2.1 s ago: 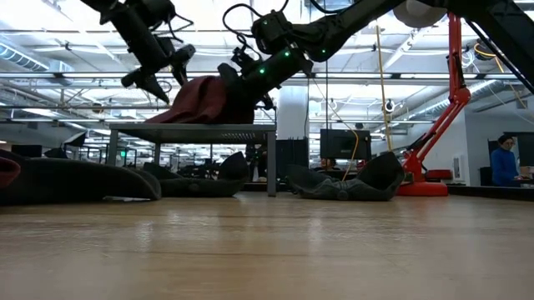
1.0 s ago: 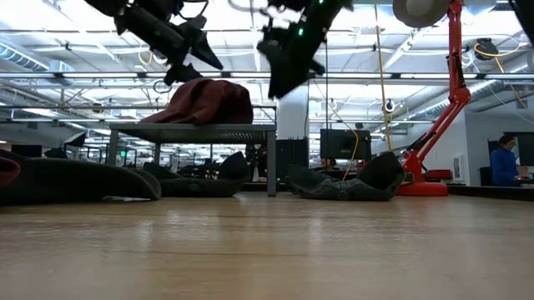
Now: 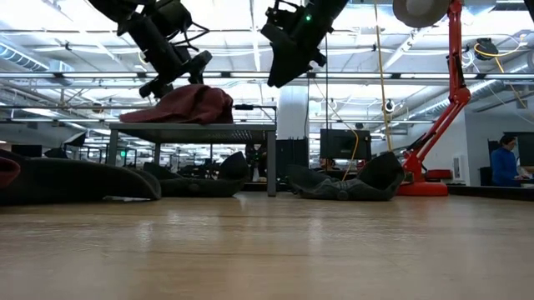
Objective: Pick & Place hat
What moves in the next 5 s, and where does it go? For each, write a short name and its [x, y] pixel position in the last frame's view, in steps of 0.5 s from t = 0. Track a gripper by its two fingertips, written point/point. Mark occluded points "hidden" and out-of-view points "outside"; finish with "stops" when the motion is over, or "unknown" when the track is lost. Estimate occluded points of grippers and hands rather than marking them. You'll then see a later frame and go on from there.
maroon baseball cap: [7, 172] [7, 172] [7, 172] [7, 172] [7, 172] [7, 172] [7, 172] [7, 172] [7, 172] [5, 163] [26, 130]
dark green baseball cap: [71, 179] [71, 179] [71, 179] [71, 179] [71, 179] [71, 179] [71, 179] [71, 179] [71, 179] [71, 179] [96, 171]
robot's left gripper: [190, 110]/[209, 100] [182, 100]/[200, 91] [186, 72]/[199, 52] [155, 27]/outside outside outside outside outside outside outside outside
robot's right gripper: [271, 85]/[278, 86] [271, 85]/[278, 86] [276, 85]/[281, 85] [278, 81]/[282, 84] [283, 80]/[287, 84] outside/[318, 10] outside outside outside outside outside

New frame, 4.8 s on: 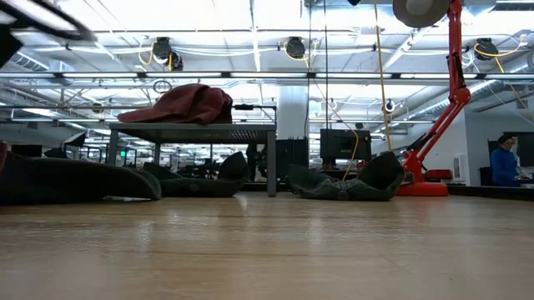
maroon baseball cap: hidden [73, 100] [204, 2] hidden hidden hidden hidden hidden hidden hidden hidden
maroon baseball cap: [3, 155] [62, 92] [204, 2] hidden hidden hidden hidden hidden hidden hidden hidden
dark green baseball cap: [71, 179] [133, 158] [165, 182] stops

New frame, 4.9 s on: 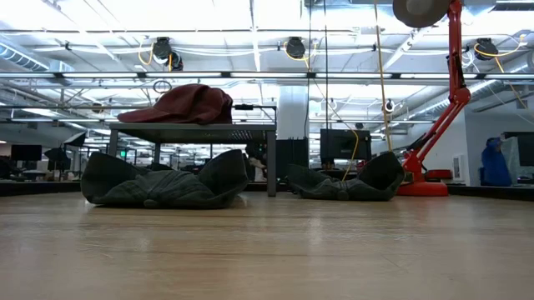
maroon baseball cap: hidden [280, 4] [273, 9] [262, 13] [259, 14] [241, 32] [179, 104] stops
maroon baseball cap: hidden hidden hidden [240, 3] [193, 3] [161, 8] [191, 26] [191, 17] [158, 30] [177, 33] [154, 37]
robot's right gripper: outside outside outside outside outside outside outside outside outside outside [300, 23]/[299, 17]

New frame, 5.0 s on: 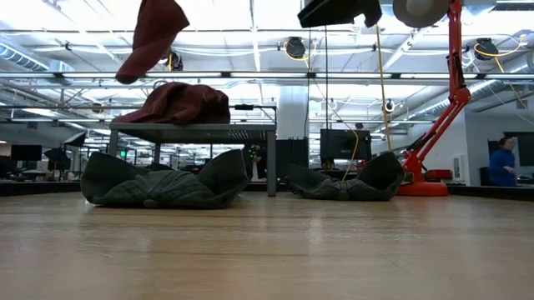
maroon baseball cap: [154, 37] [163, 62] [160, 58] [158, 55] [148, 76] [149, 83] [151, 92] [155, 98] [159, 103] [162, 103] [169, 102]
robot's left gripper: outside [162, 26]/[164, 25] [160, 23]/[161, 22] [155, 18]/[156, 17] [143, 40]/[145, 39] [152, 52]/[154, 51] [172, 64]/[175, 63] [183, 79]/[185, 79] [194, 102]/[197, 102] [195, 110]/[198, 110] [198, 104]/[201, 103]
robot's right gripper: [300, 23]/[299, 17] [293, 8]/[294, 3] [293, 8]/[294, 3] [293, 8]/[294, 3] [293, 8]/[293, 3] [293, 8]/[293, 3] [290, 2]/[292, 3] [268, 57]/[271, 57] [258, 49]/[263, 50] [246, 82]/[252, 83] [234, 95]/[241, 96]

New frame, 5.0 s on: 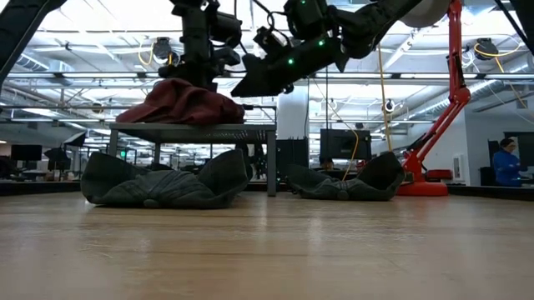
robot's left gripper: [198, 104]/[201, 103] [192, 104]/[205, 100] [184, 73]/[205, 61] [167, 52]/[191, 32] [150, 54]/[177, 35] [146, 68]/[174, 50] [132, 99]/[163, 87] [129, 104]/[159, 90] [128, 109]/[159, 97] [125, 111]/[158, 104] [118, 118]/[153, 117]
robot's right gripper: [234, 95]/[241, 96] [239, 100]/[246, 102] [240, 101]/[247, 108] [244, 78]/[258, 105] [243, 65]/[258, 100] [244, 69]/[257, 102] [241, 76]/[253, 109] [231, 75]/[242, 109] [220, 80]/[233, 114] stops

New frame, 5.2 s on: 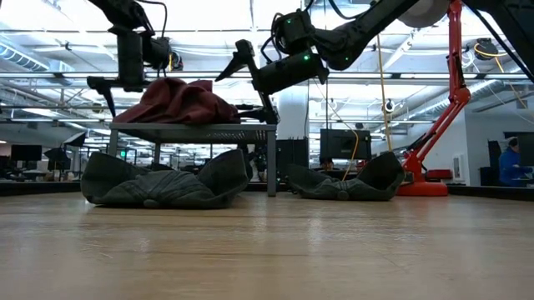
maroon baseball cap: [189, 107] [177, 127] [149, 125] [138, 125] [138, 125] [138, 125] [140, 126] [141, 127] [147, 122] [166, 109] [184, 96]
maroon baseball cap: [186, 105] [169, 123] [123, 133] [104, 137] stops
maroon baseball cap: [167, 101] [145, 118] [88, 143] [65, 153] [65, 153] [65, 153] [64, 154] [63, 154] stops
dark green baseball cap: [165, 182] [165, 182] [160, 173] [159, 169] [159, 169] [159, 170] [161, 173] stops
robot's left gripper: [116, 119]/[152, 118] [123, 127]/[160, 122] [129, 118]/[163, 108] [166, 66]/[184, 38] [163, 11]/outside outside outside outside outside stops
robot's right gripper: [218, 82]/[232, 116] [218, 82]/[232, 116] [217, 84]/[234, 116] [227, 88]/[238, 101] [224, 84]/[218, 86] [205, 112]/[205, 99] [208, 140]/[204, 123] [207, 139]/[205, 135] [202, 155]/[201, 153] [214, 120]/[214, 120] [232, 47]/[232, 47]

